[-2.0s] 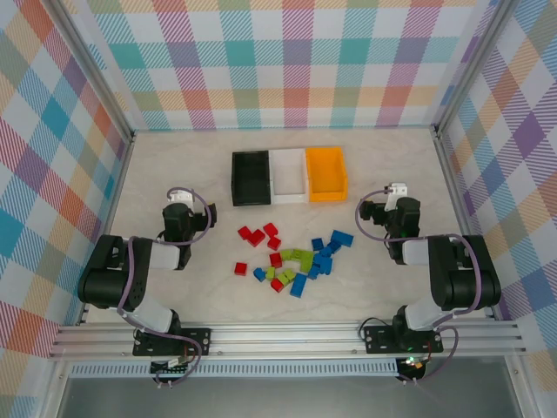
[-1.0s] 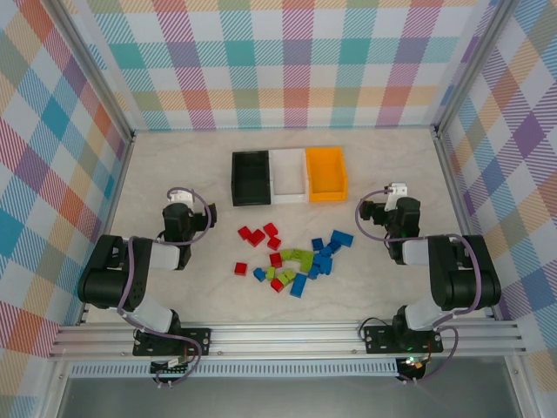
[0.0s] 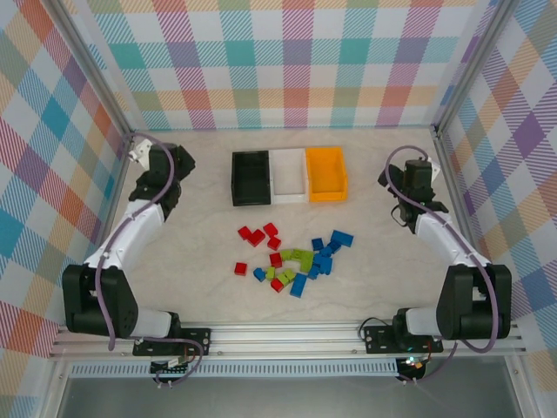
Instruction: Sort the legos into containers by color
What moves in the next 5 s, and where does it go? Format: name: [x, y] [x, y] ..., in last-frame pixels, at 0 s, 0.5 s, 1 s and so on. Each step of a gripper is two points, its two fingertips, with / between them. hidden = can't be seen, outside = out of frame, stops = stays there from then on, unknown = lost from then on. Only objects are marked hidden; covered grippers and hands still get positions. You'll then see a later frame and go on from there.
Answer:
red lego brick: [276, 259] [276, 259] [276, 259] [277, 261] [277, 260] [261, 216] [246, 169] [246, 183] stops
robot's left gripper: [153, 177]/[178, 156] [177, 193]/[200, 173] [179, 226]/[201, 206] [179, 228]/[200, 208] [179, 228]/[201, 208] [182, 229]/[204, 209] [192, 232]/[213, 213] [207, 248]/[227, 234] [222, 274]/[243, 267] [229, 268]/[249, 264] [233, 271]/[244, 271]
robot's right gripper: [390, 174]/[416, 191] [298, 223]/[317, 223] [264, 258]/[277, 252] [266, 260]/[279, 253] [269, 257]/[277, 252] [260, 223]/[268, 220] [244, 160]/[252, 158] [240, 174]/[256, 170] [268, 187]/[289, 184] [283, 206]/[303, 203] [285, 208]/[305, 204]

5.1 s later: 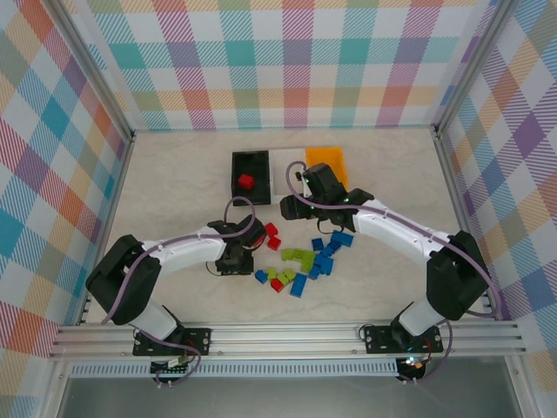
green lego brick: [287, 254] [287, 254] hidden hidden hidden hidden hidden hidden hidden [286, 190] [286, 190]
robot's left gripper: [233, 271]/[243, 270] [234, 216]/[244, 214] [240, 187]/[251, 184] [230, 189]/[260, 179] [211, 235]/[240, 223] [205, 240]/[234, 227] [205, 240]/[235, 227] [210, 242]/[239, 230] [224, 250]/[252, 243] [253, 253]/[274, 253] [287, 258]/[306, 266]
robot's right gripper: [285, 207]/[305, 204] [296, 204]/[317, 202] [304, 214]/[326, 212] [291, 242]/[308, 238] [277, 252]/[292, 246] [281, 258]/[292, 253] [280, 246]/[289, 241] [278, 170]/[287, 169] [277, 184]/[290, 182] [290, 187]/[306, 186] [319, 215]/[336, 215]

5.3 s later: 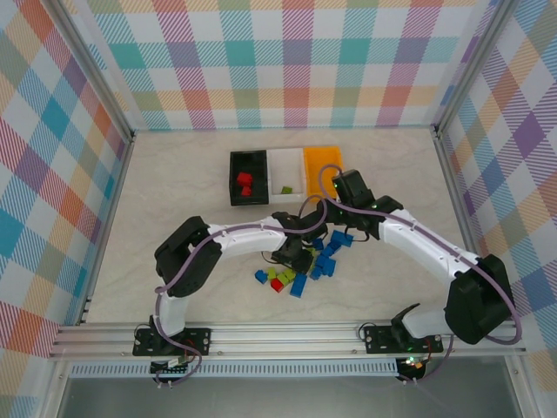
red lego brick: hidden hidden [274, 243] [274, 243] [274, 243] hidden hidden hidden hidden hidden [259, 185]
robot's left gripper: [285, 260]/[301, 268] [287, 260]/[295, 265] [285, 192]/[294, 194] [288, 178]/[297, 179] [275, 181]/[302, 180] [221, 221]/[253, 213] [197, 247]/[228, 234] [197, 247]/[228, 234] [197, 248]/[227, 235] [198, 253]/[228, 239] [209, 252]/[238, 240]
robot's right gripper: [322, 211]/[340, 211] [325, 211]/[342, 212] [328, 210]/[346, 211] [333, 212]/[350, 214] [321, 223]/[341, 222] [274, 243]/[293, 237] [266, 246]/[283, 239] [271, 245]/[279, 241] [267, 229]/[273, 226] [242, 180]/[248, 178] [241, 179]/[256, 175]

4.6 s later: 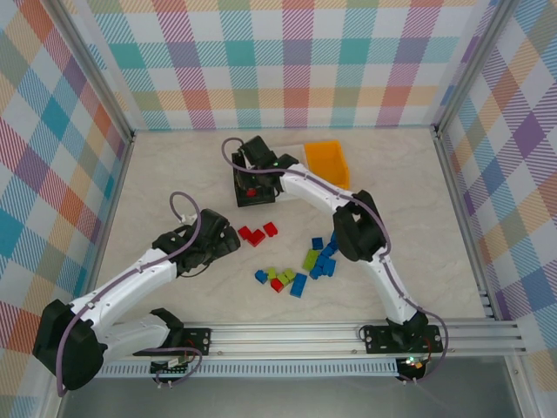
green lego brick: [271, 273] [271, 273] [271, 273] [271, 273] [271, 273] hidden hidden hidden hidden hidden [289, 180]
robot's left gripper: [200, 253]/[229, 240] [213, 252]/[242, 240] [236, 253]/[262, 247] [265, 258]/[287, 259] [254, 269]/[275, 271] [263, 260]/[278, 263] [263, 272]/[274, 276] [267, 262]/[273, 264] [295, 180]/[302, 180] [293, 171]/[306, 170] [263, 185]/[292, 178]
robot's right gripper: [243, 180]/[250, 178] [244, 180]/[260, 176] [281, 203]/[300, 200] [306, 212]/[325, 210] [307, 213]/[326, 211] [310, 214]/[329, 213] [312, 215]/[331, 214] [315, 213]/[334, 213] [329, 212]/[348, 213] [328, 214]/[348, 215] [315, 204]/[335, 205]

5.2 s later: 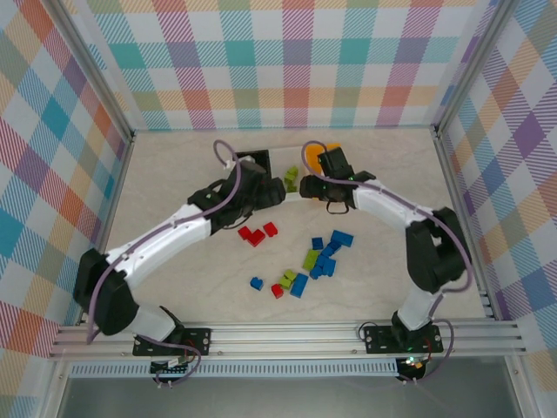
red lego brick: [271, 229] [271, 229] [271, 229] [271, 229] hidden hidden hidden hidden hidden [253, 179] [253, 179]
robot's left gripper: [247, 197]/[277, 188] [221, 230]/[252, 222] [217, 234]/[248, 226] [203, 234]/[234, 224] [198, 238]/[230, 227] [197, 239]/[229, 228] [197, 241]/[229, 230] [198, 246]/[230, 235] [208, 247]/[239, 238] [231, 246]/[255, 240] [241, 241]/[260, 239]
robot's right gripper: [306, 188]/[325, 190] [298, 174]/[316, 177] [288, 189]/[306, 191] [272, 217]/[288, 213] [267, 235]/[282, 228] [267, 233]/[277, 227] [265, 222]/[273, 218] [240, 165]/[249, 162] [237, 169]/[254, 165] [272, 167]/[292, 164] [294, 187]/[314, 186]

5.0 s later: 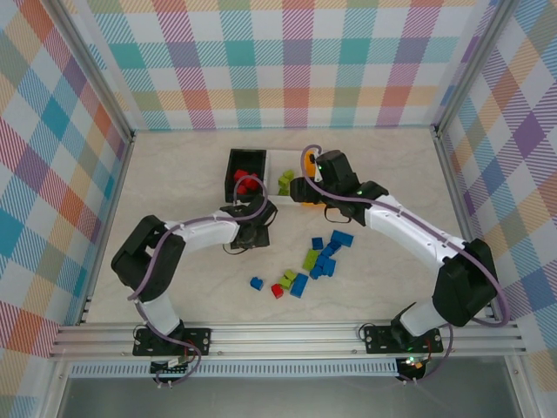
red lego brick: hidden hidden [242, 230] [242, 230] [242, 230] [242, 230] hidden hidden hidden [245, 179] [243, 182]
robot's left gripper: [241, 241]/[260, 239] [246, 240]/[256, 240] [238, 202]/[248, 200] [240, 181]/[256, 177] [214, 187]/[244, 173] [187, 226]/[216, 210] [188, 233]/[217, 217] [187, 233]/[216, 218] [180, 241]/[209, 224] [195, 248]/[224, 234] [225, 254]/[254, 249]
robot's right gripper: [294, 187]/[314, 186] [295, 184]/[315, 183] [296, 186]/[316, 185] [297, 190]/[317, 190] [264, 219]/[283, 214] [229, 228]/[247, 221] [233, 233]/[248, 225] [238, 231]/[246, 226] [230, 187]/[238, 184] [229, 167]/[245, 163] [249, 166]/[268, 161]

